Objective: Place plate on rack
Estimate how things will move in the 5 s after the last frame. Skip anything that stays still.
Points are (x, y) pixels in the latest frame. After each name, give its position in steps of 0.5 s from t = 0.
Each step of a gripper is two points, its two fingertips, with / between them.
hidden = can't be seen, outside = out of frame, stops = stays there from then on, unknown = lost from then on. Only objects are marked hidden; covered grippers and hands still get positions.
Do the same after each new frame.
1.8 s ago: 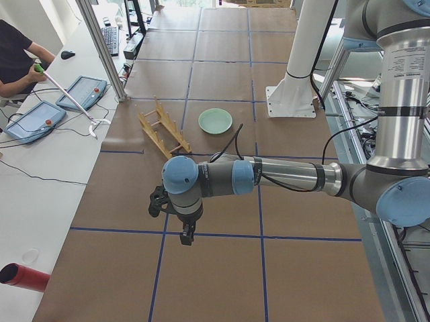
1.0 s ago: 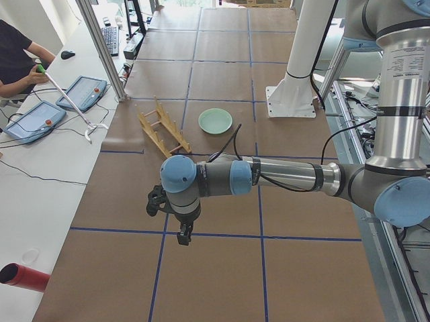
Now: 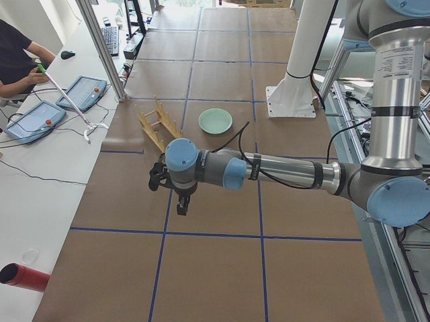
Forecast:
light green plate: (215, 121) hidden hidden (215, 121) (215, 121) (215, 121) (215, 121) (214, 122) (205, 108) (188, 90) (166, 84)
robot's left gripper: (185, 201)/(189, 179) (193, 149)/(193, 131) (204, 124)/(201, 111) (210, 112)/(207, 102) (212, 115)/(210, 107) (212, 116)/(211, 110) (212, 116)/(211, 111) (212, 114)/(212, 113) (199, 93)/(199, 92) (179, 65)/(178, 64) (158, 58)/(158, 58)

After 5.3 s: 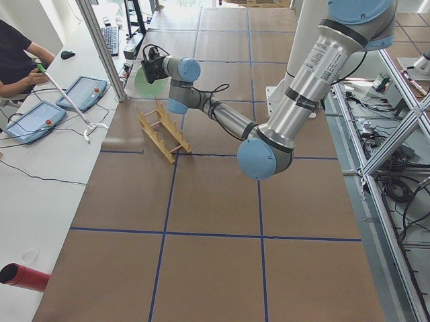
light green plate: (151, 80) (148, 86) (144, 92) (143, 97) (146, 100) (149, 104) stops
robot's left gripper: (148, 64)/(147, 63) (143, 74)/(143, 73) (141, 77)/(141, 76) (145, 82)/(145, 81) (148, 86)/(148, 85) (150, 88)/(150, 87) (149, 92)/(148, 81) (146, 102)/(145, 82) (147, 143)/(152, 125) (156, 203)/(168, 184) (193, 247)/(199, 222)

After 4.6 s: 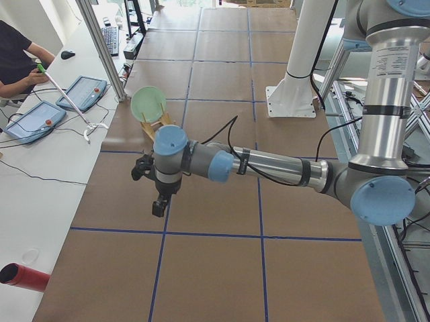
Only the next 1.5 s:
robot's left gripper: (166, 223)/(177, 202) (197, 247)/(203, 221) (201, 237)/(205, 211) (200, 239)/(204, 213)

